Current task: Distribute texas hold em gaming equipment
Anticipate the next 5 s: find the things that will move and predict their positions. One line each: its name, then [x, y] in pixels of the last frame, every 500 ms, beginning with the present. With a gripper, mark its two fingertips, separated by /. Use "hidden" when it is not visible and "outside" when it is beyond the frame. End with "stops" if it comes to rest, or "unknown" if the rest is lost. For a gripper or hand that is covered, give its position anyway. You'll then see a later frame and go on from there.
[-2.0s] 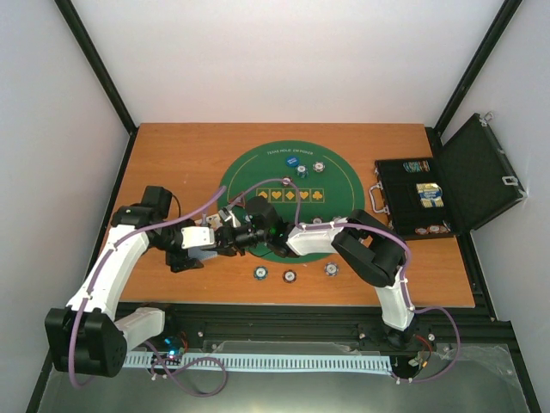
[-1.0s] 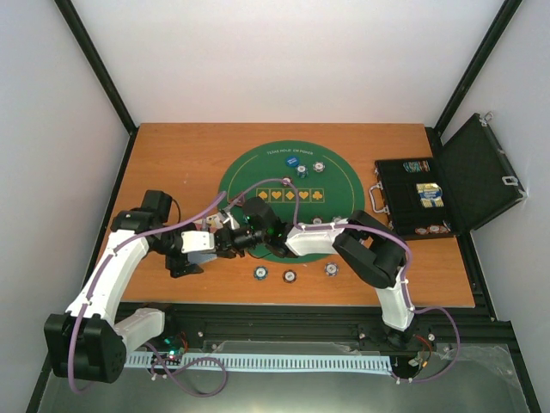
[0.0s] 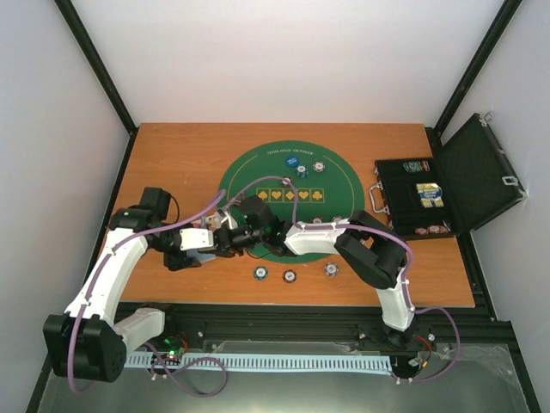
blue-backed playing card: [201, 252] [202, 251] [203, 253] [202, 254] [204, 254] [207, 253] [210, 251] [217, 244] [229, 228] [241, 208] [221, 226]
robot's right gripper: [200, 252]/[202, 253] [200, 250]/[203, 251] [199, 251]/[208, 254] [198, 251]/[210, 256] [201, 249]/[210, 252] [209, 245]/[214, 246] [213, 242]/[213, 242] [221, 238]/[221, 238] [241, 218]/[241, 218] [251, 194]/[251, 194] [230, 220]/[230, 220]

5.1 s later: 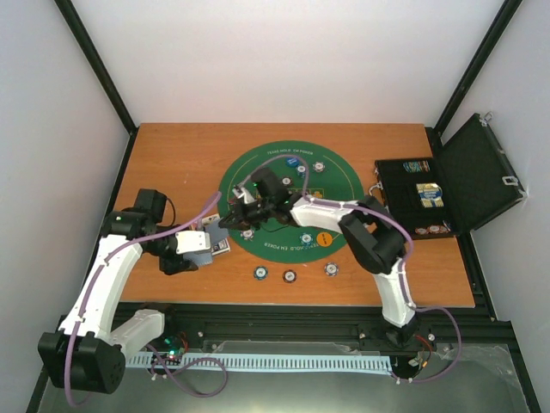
blue-backed playing card: [214, 232] [188, 246] [168, 263] stops
blue-backed playing card: [198, 256] [198, 257] [198, 257] [198, 257] [201, 255] [204, 254] [211, 248] [227, 216] [239, 185] stops
robot's right gripper: [219, 226]/[219, 226] [207, 236]/[215, 239] [225, 237]/[238, 242] [201, 247]/[214, 251] [191, 256]/[204, 260] [203, 250]/[213, 254] [210, 245]/[214, 247] [231, 226]/[231, 226] [244, 173]/[244, 173] [241, 180]/[245, 182] [246, 172]/[263, 178]

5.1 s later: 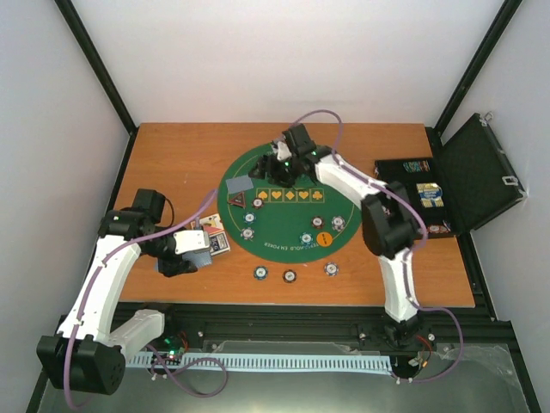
blue-backed playing card: [197, 258] [195, 259] [195, 260] [195, 261] [200, 259] [206, 256] [216, 248] [255, 194] [289, 151] [295, 156] [294, 157]
robot's right gripper: [248, 176]/[267, 183] [222, 240]/[239, 245] [197, 253]/[212, 258] [189, 255]/[202, 260] [198, 252]/[206, 255] [206, 248]/[211, 250] [217, 245]/[218, 246] [260, 180]/[260, 180] [297, 141]/[297, 141] [298, 152]/[301, 155] [309, 137]/[320, 144]

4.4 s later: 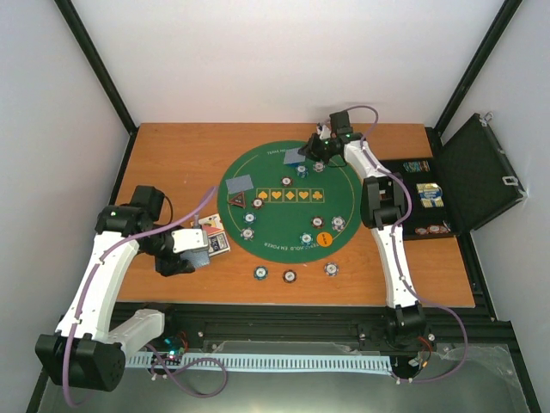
blue-backed playing card: [194, 259] [194, 258] [194, 258] [194, 258] [194, 257] [195, 257] [197, 257] [203, 254] [211, 249] [241, 236] [288, 223]
robot's right gripper: [298, 152]/[300, 154] [307, 140]/[317, 148] [276, 167]/[294, 176] [225, 241]/[241, 244] [199, 254]/[215, 257] [188, 254]/[202, 259] [195, 252]/[205, 256] [202, 250]/[208, 251] [211, 246]/[214, 247] [237, 237]/[237, 237] [296, 225]/[296, 226]

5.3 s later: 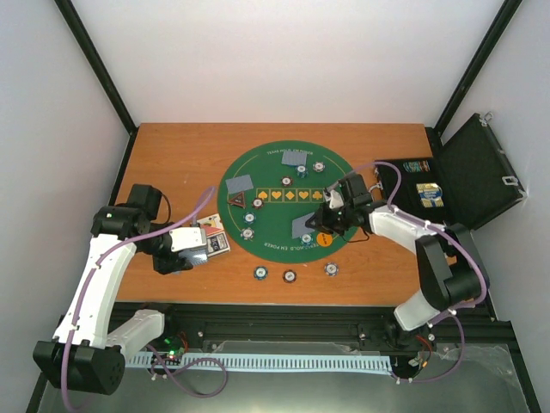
blue-backed playing card: [192, 256] [192, 256] [192, 256] [192, 256] [192, 256] [193, 256] [193, 257] [206, 254] [221, 267] [239, 278] [239, 278]
robot's right gripper: [306, 224]/[306, 225] [302, 228]/[303, 229] [311, 228]/[318, 231] [274, 228]/[289, 232] [214, 242]/[227, 246] [189, 249]/[202, 254] [188, 252]/[199, 257] [204, 247]/[211, 251] [224, 236]/[224, 236] [226, 231]/[236, 236] [196, 254]/[208, 260]

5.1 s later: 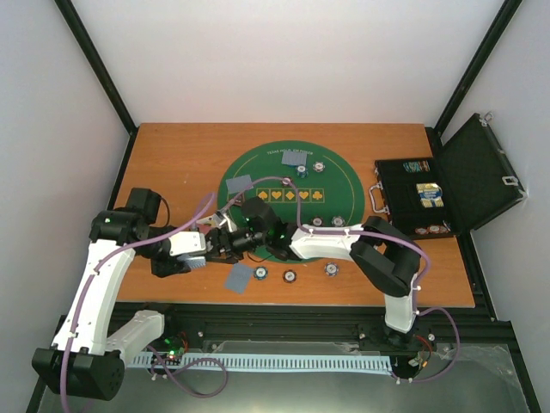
robot's left gripper: [186, 249]/[189, 270] [186, 249]/[189, 269] [187, 249]/[190, 284] [189, 251]/[191, 278] stops
robot's right gripper: [192, 254]/[203, 259] [187, 255]/[189, 256] [189, 256]/[190, 257] [190, 258]/[192, 260] [190, 258]/[192, 259] [191, 257]/[192, 257] [192, 257]/[194, 257] [192, 257]/[199, 262] [190, 257]/[201, 264] [193, 261]/[201, 264] [203, 257]/[208, 259]

